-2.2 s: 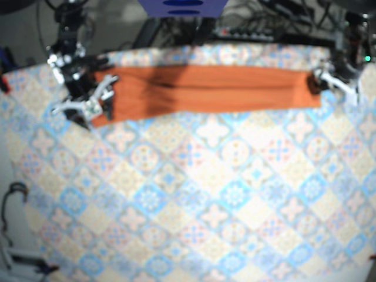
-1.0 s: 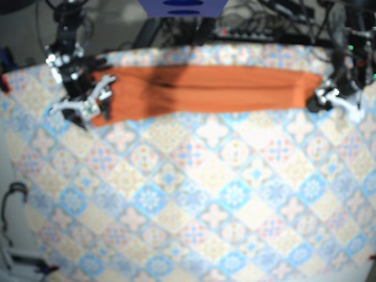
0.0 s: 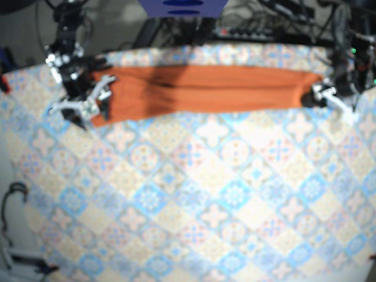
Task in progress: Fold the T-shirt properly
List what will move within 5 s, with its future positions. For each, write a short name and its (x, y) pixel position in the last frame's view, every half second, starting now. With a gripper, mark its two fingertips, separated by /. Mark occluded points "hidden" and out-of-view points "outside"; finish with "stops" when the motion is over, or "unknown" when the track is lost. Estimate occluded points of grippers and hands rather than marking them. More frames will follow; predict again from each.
orange T-shirt: (199, 92) (198, 91) (198, 91) (196, 91) (192, 93) (183, 94) (172, 94) (168, 93) stops
robot's left gripper: (317, 86)/(299, 91) (307, 83)/(287, 83) (311, 83)/(300, 84) (307, 84)/(306, 84) (302, 93)/(301, 93) (259, 106)/(258, 105) (220, 107)/(219, 106) (201, 97)/(200, 96) (190, 95)/(189, 94) (188, 87)/(187, 85) (192, 92)/(191, 90)
robot's right gripper: (105, 115)/(88, 123) (105, 115)/(88, 123) (105, 115)/(88, 123) (105, 115)/(88, 123) (104, 115)/(88, 123) (95, 116)/(78, 123) (95, 115)/(78, 122) (95, 114)/(78, 120) (97, 114)/(79, 119) (99, 113)/(82, 118) (100, 113)/(82, 118)

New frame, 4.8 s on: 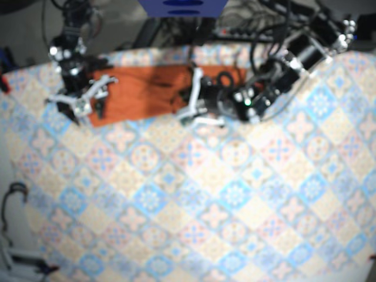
orange T-shirt: (166, 92) (166, 92) (166, 92) (166, 92) (166, 92) (163, 92) (157, 90) (151, 88) stops
robot's left gripper: (192, 91)/(191, 89) (189, 96)/(185, 89) (184, 109)/(172, 85) (180, 121)/(167, 90) (210, 114)/(193, 88) (205, 103)/(205, 103) (181, 95)/(181, 95) (182, 94)/(182, 94) (220, 139)/(220, 139) (250, 123)/(250, 123) (253, 110)/(253, 110)
robot's right gripper: (100, 113)/(82, 118) (100, 113)/(82, 118) (100, 113)/(82, 118) (100, 113)/(82, 118) (103, 109)/(86, 114) (103, 108)/(86, 113) (103, 107)/(86, 113) (103, 108)/(85, 113) (101, 112)/(83, 117) (55, 114)/(39, 107) (65, 94)/(53, 86)

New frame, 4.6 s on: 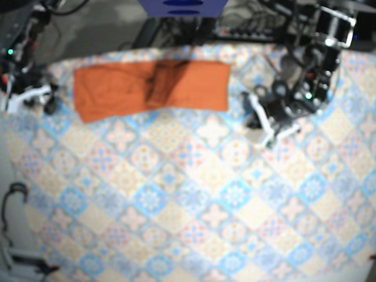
orange T-shirt: (150, 88) (150, 88) (150, 88) (150, 88) (150, 88) (150, 87) (150, 90) (152, 90) (162, 90) (169, 90) (175, 92)
robot's left gripper: (252, 120)/(252, 120) (253, 110)/(253, 110) (254, 106)/(251, 104) (254, 106)/(251, 104) (254, 106)/(251, 104) (254, 106)/(251, 104) (254, 106)/(251, 104) (254, 106)/(252, 104) (258, 106)/(256, 104) (263, 107)/(261, 105) (266, 102)/(263, 100)
robot's right gripper: (59, 107)/(42, 100) (69, 99)/(57, 91) (91, 94)/(78, 88) (94, 90)/(81, 84) (100, 87)/(90, 83) (100, 81)/(97, 80) (99, 90)/(98, 89) (98, 97)/(96, 97) (126, 86)/(124, 86) (147, 86)/(145, 87) (146, 100)/(144, 101)

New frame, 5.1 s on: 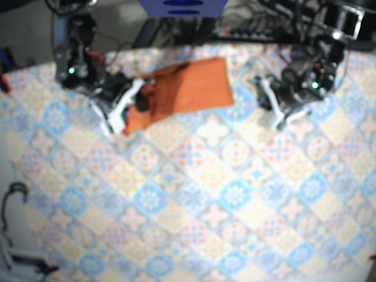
orange T-shirt: (176, 93) (184, 95) (189, 95) (193, 96) (199, 98) (202, 98) (204, 97) stops
robot's left gripper: (267, 101)/(264, 99) (273, 103)/(271, 101) (274, 101)/(271, 100) (274, 101)/(271, 99) (277, 101)/(274, 99) (277, 101)/(274, 99) (277, 101)/(274, 99) (277, 101)/(274, 99) (277, 101)/(274, 99) (280, 100)/(278, 98) (280, 100)/(277, 98)
robot's right gripper: (148, 100)/(146, 101) (176, 101)/(174, 102) (181, 94)/(179, 96) (192, 102)/(191, 104) (199, 104)/(198, 106) (201, 97)/(200, 99) (209, 99)/(208, 101) (211, 95)/(210, 97) (209, 92)/(207, 94) stops

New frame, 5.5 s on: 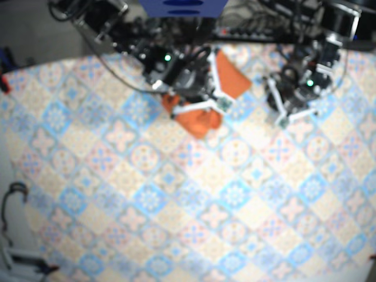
robot's left gripper: (279, 102)/(276, 100) (279, 106)/(277, 104) (279, 105)/(277, 104) (279, 105)/(277, 103) (279, 105)/(276, 103) (275, 102)/(272, 101) (274, 100)/(271, 98) (259, 79)/(258, 76) (251, 60)/(251, 56) (234, 52)/(234, 48) (226, 66)/(226, 62)
robot's right gripper: (208, 89)/(207, 91) (212, 86)/(206, 94) (217, 91)/(211, 99) (176, 137)/(168, 144) (172, 107)/(164, 113) (198, 97)/(190, 104) (205, 92)/(198, 99) (199, 107)/(192, 114) (201, 106)/(195, 112) (199, 108)/(193, 114) (199, 109)/(192, 115)

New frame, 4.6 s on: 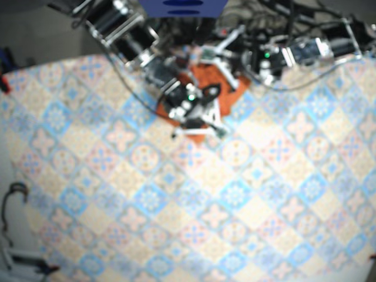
orange T-shirt: (201, 99) (200, 101) (200, 105) (183, 110) (170, 116) (167, 121) (159, 131) (157, 122) (165, 114) (172, 109) (172, 106)
robot's left gripper: (226, 53)/(226, 50) (227, 67)/(228, 64) (245, 82)/(245, 79) (269, 105)/(268, 102) (261, 101)/(261, 98) (249, 104)/(249, 100) (249, 104)/(248, 100) (242, 117)/(241, 114) (236, 126)/(234, 123) (237, 119)/(236, 116) (237, 116)/(235, 113)
robot's right gripper: (200, 108)/(194, 114) (199, 109)/(193, 115) (199, 111)/(192, 116) (197, 111)/(190, 117) (167, 123)/(159, 127) (158, 127)/(150, 129) (146, 129)/(139, 127) (141, 119)/(133, 118) (168, 110)/(159, 112) (168, 111)/(159, 112) (171, 111)/(154, 113)

